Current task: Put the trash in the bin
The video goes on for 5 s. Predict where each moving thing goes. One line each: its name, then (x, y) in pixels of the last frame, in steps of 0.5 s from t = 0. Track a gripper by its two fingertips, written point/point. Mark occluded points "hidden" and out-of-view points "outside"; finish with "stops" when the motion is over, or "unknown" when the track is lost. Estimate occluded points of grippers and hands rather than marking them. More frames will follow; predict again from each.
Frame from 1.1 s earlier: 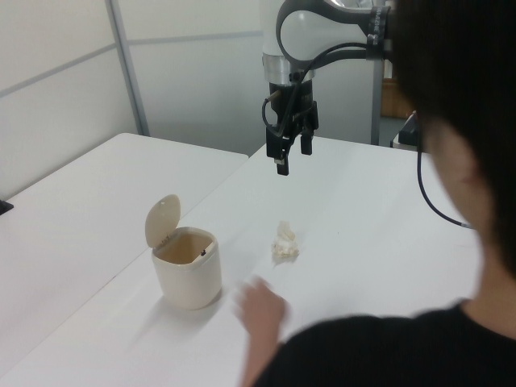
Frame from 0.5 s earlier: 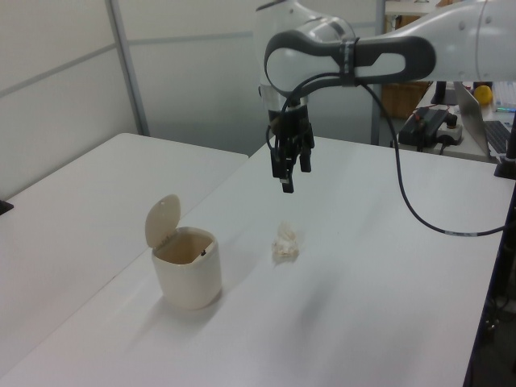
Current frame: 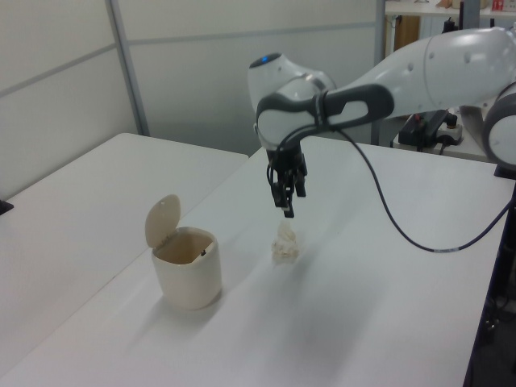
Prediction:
crumpled white tissue: (285, 244) (285, 244) (285, 243) (279, 229) (232, 208) (191, 214) hidden (184, 273) stops
gripper: (301, 198)/(290, 217) (297, 218)/(290, 231) (286, 229)/(282, 237) (275, 221)/(275, 221) (232, 195)/(232, 196) (179, 206)/(178, 206) (175, 214)/(166, 225) (227, 178)/(208, 199) (285, 149)/(266, 169) (305, 149)/(281, 170) (307, 146)/(286, 167)

